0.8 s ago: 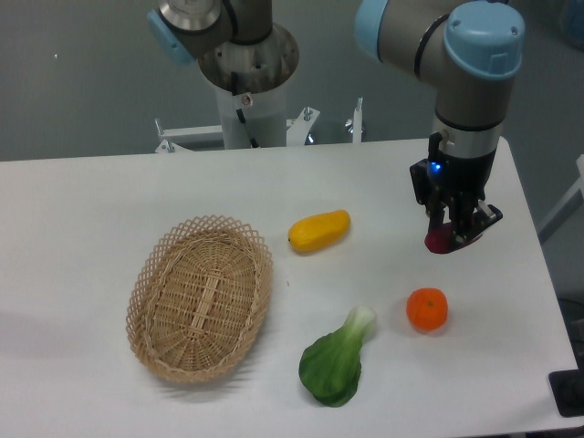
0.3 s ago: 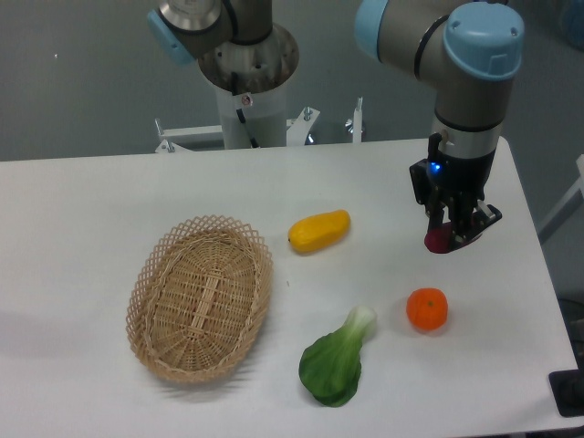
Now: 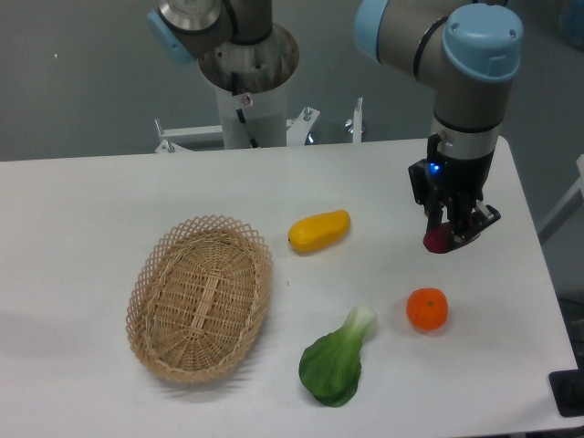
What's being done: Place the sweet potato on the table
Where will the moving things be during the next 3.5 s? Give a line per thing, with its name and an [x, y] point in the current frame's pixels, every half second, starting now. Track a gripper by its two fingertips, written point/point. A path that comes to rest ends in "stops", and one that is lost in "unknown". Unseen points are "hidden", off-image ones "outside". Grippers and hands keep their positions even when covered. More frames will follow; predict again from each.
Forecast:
purple sweet potato: [449, 235] [440, 233] [418, 240] [397, 248] [383, 247] [369, 254] [361, 269] [363, 270]
gripper: [450, 245]/[434, 231] [442, 242]/[426, 229] [421, 250]/[406, 238] [393, 257]/[380, 246] [382, 256]/[370, 244] [368, 263]/[354, 253] [396, 272]/[357, 245] [428, 264]/[384, 241]

